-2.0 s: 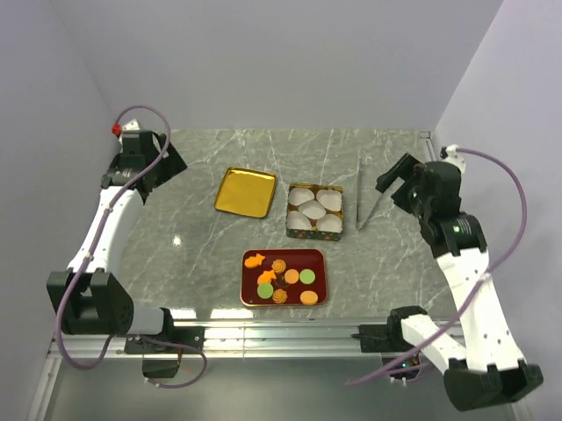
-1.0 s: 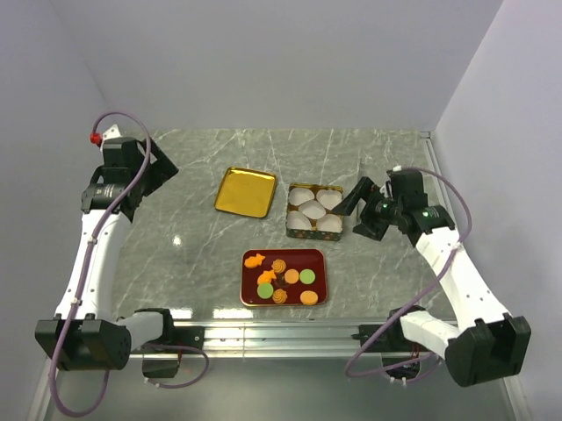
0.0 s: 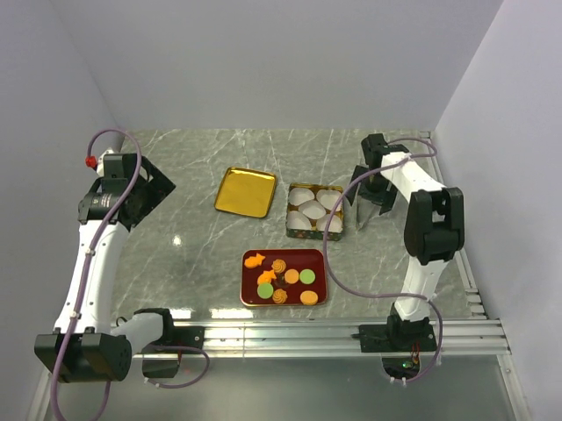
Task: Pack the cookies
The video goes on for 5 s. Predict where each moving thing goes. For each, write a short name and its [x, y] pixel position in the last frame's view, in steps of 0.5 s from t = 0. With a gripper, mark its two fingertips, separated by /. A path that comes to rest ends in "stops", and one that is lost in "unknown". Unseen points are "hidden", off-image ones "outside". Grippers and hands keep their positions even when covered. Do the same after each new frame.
metal tongs: [367, 193] [367, 193] [367, 193] [369, 188] [374, 173] [369, 194] [343, 221] [322, 246] [295, 272] [275, 291] [275, 288]
robot's left gripper: [145, 212]/[170, 188] [145, 212]/[171, 189] [146, 211]/[171, 188] [148, 210]/[173, 187] [163, 212]/[188, 192] [168, 204]/[194, 184] [172, 199]/[197, 179] [170, 191]/[195, 171] [169, 189]/[195, 170] [166, 194]/[192, 176] [166, 195]/[193, 177]
robot's right gripper: [354, 205]/[380, 213] [353, 198]/[377, 207] [355, 203]/[375, 210] [358, 202]/[376, 208] [369, 180]/[388, 189] [367, 196]/[387, 205] [337, 232]/[357, 235] [321, 253]/[341, 251] [296, 281]/[314, 273] [275, 297]/[292, 285] [276, 294]/[293, 282]

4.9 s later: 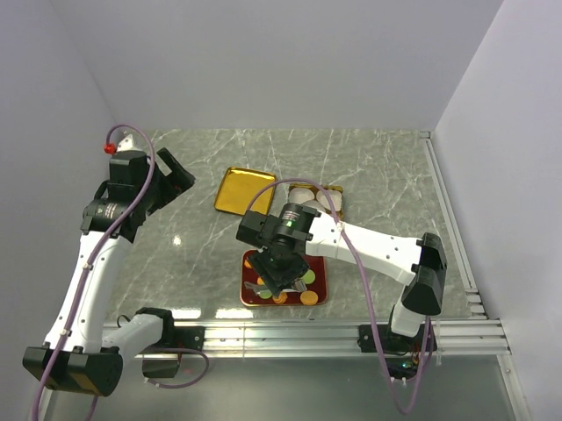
metal tongs: [275, 288] [277, 290] [281, 295] [283, 296] [283, 296] [287, 270] [307, 216] [311, 194] [314, 195] [310, 199] [307, 192]
green round cookie: [265, 290] [265, 290] [265, 290] [265, 290] [266, 289] [269, 261] [288, 203] [298, 186] [303, 190] [302, 193] [299, 188]
robot's left gripper: [166, 195]/[192, 177] [168, 195]/[194, 177] [167, 194]/[194, 177] [168, 196]/[195, 178] [168, 196]/[195, 178] [167, 187]/[194, 169] [159, 164]/[187, 144] [146, 167]/[171, 146] [143, 166]/[170, 147] [144, 166]/[173, 149] [146, 169]/[174, 153]
robot's right gripper: [276, 294]/[293, 282] [278, 298]/[292, 288] [281, 303]/[294, 294] [283, 305]/[296, 296] [285, 303]/[294, 297] [286, 276]/[297, 271] [306, 221]/[317, 220] [308, 200]/[319, 200] [314, 203]/[324, 203] [310, 205]/[320, 205] [306, 195]/[316, 194]

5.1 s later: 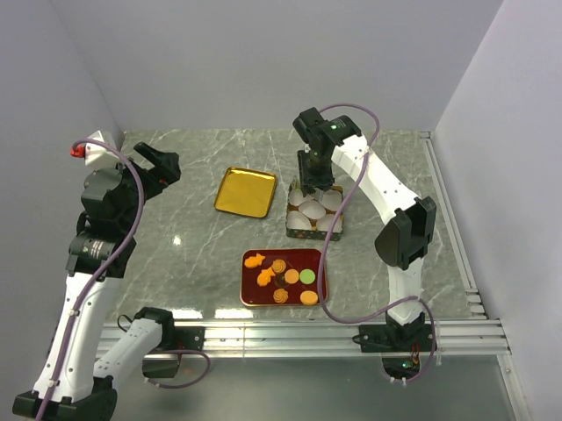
metal tongs: [306, 189] [308, 200] [309, 201] [305, 197] [298, 217] [286, 257] [279, 275] [282, 283] [279, 288] stops
green round cookie: [299, 186] [302, 196] [303, 198] [302, 199] hidden hidden hidden [302, 199] stops
robot's left gripper: [146, 169]/[175, 153] [149, 170]/[177, 155] [149, 172]/[177, 156] [149, 172]/[178, 157] [157, 172]/[186, 157] [156, 175]/[185, 161] [160, 181]/[189, 168] [165, 189]/[195, 178] [162, 191]/[193, 180] stops
robot's right gripper: [306, 195]/[316, 195] [309, 208]/[319, 207] [308, 210]/[320, 209] [306, 200]/[321, 199] [291, 233]/[307, 228] [283, 270]/[298, 262] [278, 282]/[293, 274] [284, 294]/[300, 286] [278, 296]/[294, 287] [277, 295]/[291, 287] [278, 295]/[289, 290]

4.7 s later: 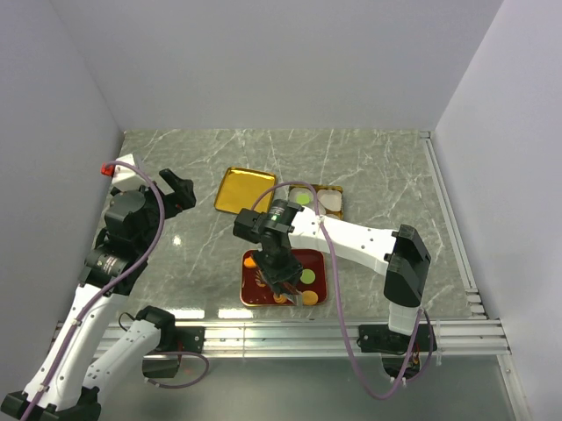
metal tongs: [280, 288] [279, 288] [281, 266] [283, 245] [303, 225] [322, 210] [335, 201] stops
orange fish-shaped cookie: [266, 277] [266, 277] [269, 252] [271, 227] [294, 211] [316, 203] [330, 199] stops
robot's left gripper: [158, 191]/[190, 180] [160, 191]/[191, 181] [163, 187]/[194, 176] [164, 179]/[195, 169] [165, 175]/[197, 165] [166, 172]/[198, 162] [164, 173]/[196, 162] stops
robot's right gripper: [279, 295]/[289, 289] [278, 294]/[289, 288] [278, 283]/[287, 279] [281, 254]/[291, 251] [318, 217]/[327, 216] [335, 209]/[345, 209] [335, 213]/[344, 213] [336, 214]/[345, 213] [336, 208]/[345, 208] stops

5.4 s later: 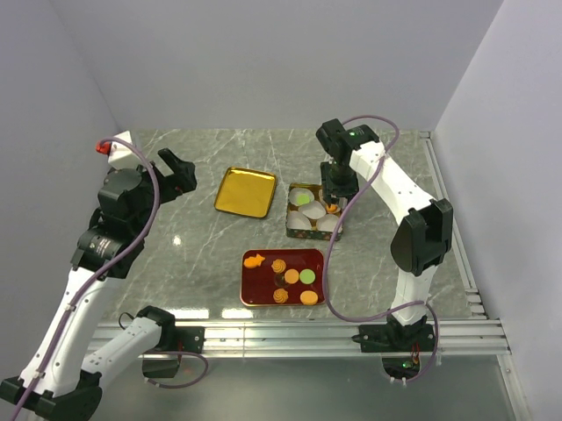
metal tongs: [332, 196] [317, 201] [295, 254] [290, 267] [284, 260] [277, 251] [279, 240] [296, 225] [313, 210] [321, 207] [321, 212]
orange swirl cookie: [278, 266] [278, 266] [278, 266] [278, 266] [272, 255] [263, 242] [265, 229] [284, 216] [303, 203] [312, 203] [313, 211]
robot's left gripper: [159, 174]/[192, 163] [160, 177]/[192, 166] [166, 177]/[198, 167] [166, 179]/[197, 168] [164, 182]/[195, 171] [162, 186]/[194, 175] [164, 186]/[195, 175] [173, 187]/[203, 175] [181, 187]/[210, 176] stops
robot's right gripper: [331, 206]/[346, 205] [317, 205]/[332, 204] [292, 270]/[307, 263] [291, 273]/[305, 265] [289, 278]/[303, 269] [293, 276]/[303, 270] [265, 236]/[276, 231] [314, 200]/[324, 199] [321, 209]/[331, 208] [321, 214]/[331, 213] [321, 220]/[331, 218]

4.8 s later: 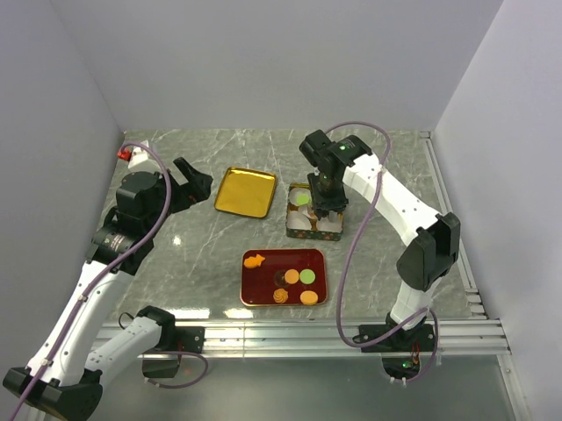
metal tongs: [321, 211] [321, 212] [320, 213] [320, 213] [320, 213] [319, 211] [309, 214] [290, 224] [285, 257] [299, 269] [301, 277]
robot's right gripper: [321, 218]/[331, 216] [321, 219]/[330, 218] [321, 216]/[330, 215] [318, 210]/[328, 209] [319, 217]/[329, 215] [317, 217]/[331, 216] [315, 205]/[329, 204] [286, 229]/[300, 224] [285, 263]/[297, 254] [303, 277]/[316, 268] [301, 284]/[315, 276]

